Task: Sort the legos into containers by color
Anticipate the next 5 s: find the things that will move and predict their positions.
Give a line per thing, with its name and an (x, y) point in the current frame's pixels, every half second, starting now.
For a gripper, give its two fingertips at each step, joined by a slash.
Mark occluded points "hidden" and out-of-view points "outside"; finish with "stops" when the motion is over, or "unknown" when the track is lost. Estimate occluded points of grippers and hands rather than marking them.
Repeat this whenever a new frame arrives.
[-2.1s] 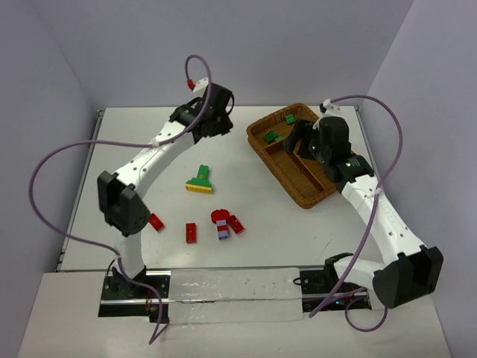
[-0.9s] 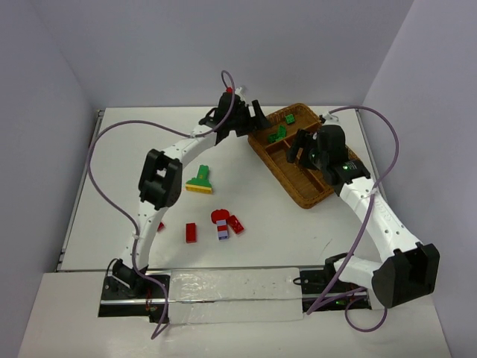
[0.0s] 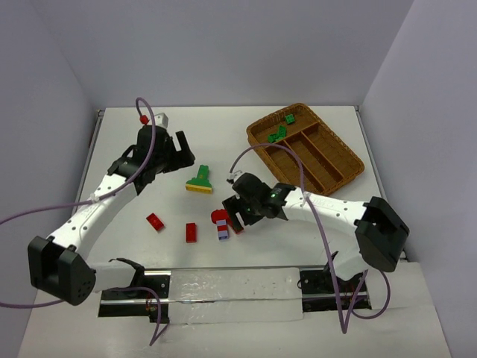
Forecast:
red curved brick: (236, 224) (237, 222) (253, 197) (283, 157) hidden hidden (285, 155) stops
red rectangular brick: (191, 233) (191, 233) (191, 233) (191, 233) (191, 233) (191, 233) (191, 233) (191, 233) (190, 232) (207, 209) (225, 185)
robot's left gripper: (172, 162)/(194, 157) (168, 168)/(190, 162) (168, 168)/(190, 161) (169, 173)/(190, 165) (169, 176)/(191, 166) (167, 180)/(189, 170) (166, 193)/(187, 184) (178, 230)/(200, 223) (185, 234)/(193, 232) (211, 191)/(218, 190) (227, 181)/(232, 182)
robot's right gripper: (233, 227)/(251, 216) (232, 235)/(247, 226) (246, 221)/(254, 218) (286, 161)/(294, 163) (282, 155)/(290, 158) (265, 151)/(281, 152) (223, 189)/(239, 185) (229, 185)/(246, 181) (230, 185)/(247, 181) (233, 172)/(248, 170) (227, 173)/(234, 170)

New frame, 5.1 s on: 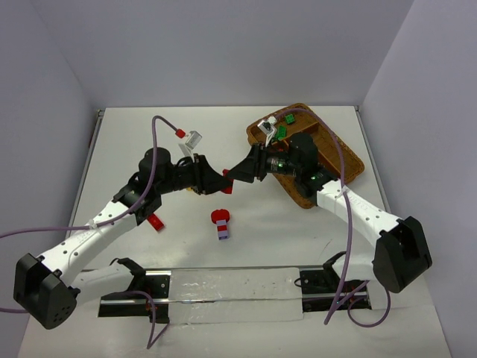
red rectangular brick: (227, 182) (233, 180) (242, 176) (263, 166) (287, 164) (289, 169) (289, 169) (289, 169) (289, 169) hidden hidden
red rounded brick: (155, 222) (155, 222) (155, 222) (155, 222) (155, 222) (155, 222) (164, 208) (178, 188) (192, 169) (194, 170) (194, 174)
robot's left gripper: (228, 181)/(232, 182) (230, 182)/(232, 184) (225, 179)/(233, 184) (179, 182)/(198, 177) (145, 214)/(165, 200) (144, 222)/(161, 208) (148, 228)/(160, 217) (160, 205)/(167, 200) (192, 170)/(198, 167) (195, 170)/(200, 168) (194, 175)/(199, 173)
robot's right gripper: (226, 174)/(231, 170) (226, 173)/(226, 171) (231, 170)/(236, 170) (264, 150)/(274, 151) (289, 153)/(299, 154) (283, 154)/(302, 155) (282, 152)/(301, 153) (278, 151)/(298, 152) (253, 153)/(268, 154) (205, 149)/(220, 151) (189, 156)/(202, 156)

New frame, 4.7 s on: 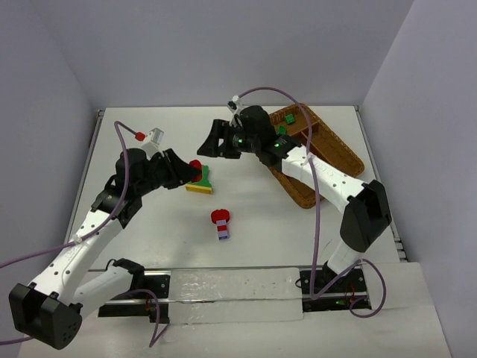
red rounded brick: (195, 171) (194, 175) (192, 176) (190, 178) (187, 180) (186, 181) hidden (301, 169) (300, 177) (300, 182) (300, 182)
robot's left gripper: (194, 172)/(200, 170) (194, 175)/(199, 174) (191, 175)/(197, 173) (188, 176)/(194, 175) (185, 180)/(191, 178) (176, 182)/(196, 178) (172, 180)/(193, 176) (174, 186)/(195, 180) (173, 186)/(194, 180) (169, 188)/(190, 180) (160, 188)/(181, 175)
robot's right gripper: (198, 152)/(213, 153) (187, 159)/(200, 159) (186, 164)/(195, 164) (183, 167)/(195, 167) (182, 173)/(191, 172) (182, 172)/(186, 172) (211, 163)/(215, 164) (298, 152)/(303, 154) (297, 163)/(314, 167) (244, 184)/(260, 180) (215, 233)/(235, 223)

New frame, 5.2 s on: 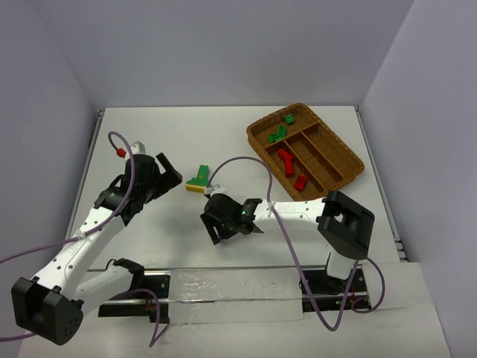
red oval piece: hidden hidden hidden (213, 213) (211, 195) (211, 193) (210, 192) (207, 190) (203, 186) (197, 181) (186, 181)
purple and red brick stack: hidden hidden hidden hidden hidden hidden (214, 201) (212, 201) (209, 197) (205, 191) (194, 192)
robot's left gripper: (159, 188)/(180, 175) (159, 188)/(179, 175) (161, 189)/(181, 176) (164, 190)/(184, 178) (187, 200)/(203, 189) (197, 196)/(207, 184) (200, 195)/(209, 186) (205, 194)/(211, 190) (205, 191)/(208, 189) (197, 185)/(201, 181) (185, 185)/(191, 181)
robot's right gripper: (213, 237)/(230, 228) (215, 234)/(226, 228) (219, 234)/(233, 226) (222, 232)/(230, 228) (221, 216)/(228, 211) (222, 213)/(230, 208) (221, 214)/(229, 208) (215, 213)/(222, 207) (215, 212)/(223, 207) (241, 214)/(249, 210) (259, 196)/(268, 195)

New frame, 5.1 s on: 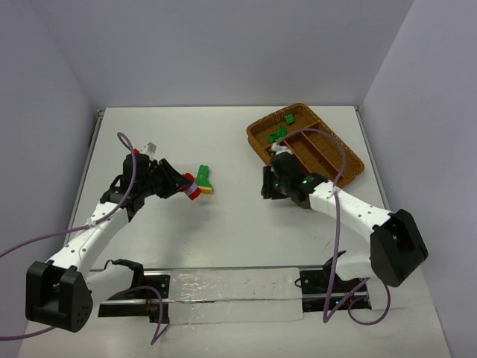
red oval piece: (185, 181) (186, 174) (188, 170) (189, 168) (189, 168) (189, 168) (187, 167) (185, 167) (182, 168) (180, 169) (186, 169)
purple and red brick stack: (192, 192) (194, 185) (194, 181) (195, 179) (195, 179) (195, 178) (201, 182) (228, 178) (245, 191) (246, 201) (244, 201)
robot's left gripper: (185, 185)/(190, 181) (186, 179)/(191, 175) (187, 175)/(193, 171) (188, 172)/(193, 168) (188, 172)/(193, 168) (188, 172)/(193, 168) (188, 174)/(193, 170) (185, 171)/(190, 167) (183, 171)/(189, 167) stops
robot's right gripper: (263, 192)/(272, 192) (312, 154)/(320, 158) (303, 147)/(321, 157) (244, 161)/(260, 155) (206, 195)/(218, 181) (193, 188)/(200, 179) (196, 187)/(201, 182) (216, 193)/(222, 188) (251, 186)/(259, 183) (243, 211)/(254, 206) (234, 190)/(249, 183)

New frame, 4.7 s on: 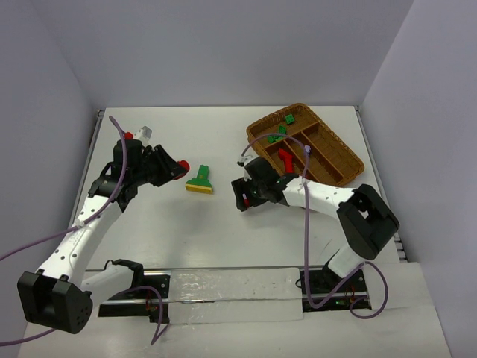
red oval piece: (180, 169) (190, 169) (195, 171) (208, 179) (209, 184) (209, 186) (210, 182) (248, 175) hidden hidden hidden
robot's left gripper: (179, 173)/(186, 169) (187, 173)/(193, 170) (194, 175)/(199, 173) (207, 182)/(211, 183) (209, 187)/(212, 190) (209, 187)/(212, 190) (208, 185)/(215, 192) (194, 176)/(209, 180) (180, 174)/(199, 173) stops
robot's right gripper: (238, 206)/(254, 199) (228, 179)/(242, 172) (230, 168)/(246, 162) (221, 177)/(228, 168) (219, 186)/(220, 178) (214, 186)/(214, 182) (214, 184)/(215, 181) (244, 169)/(249, 169) (298, 173)/(305, 176) (300, 173)/(318, 183) (257, 177)/(275, 174)

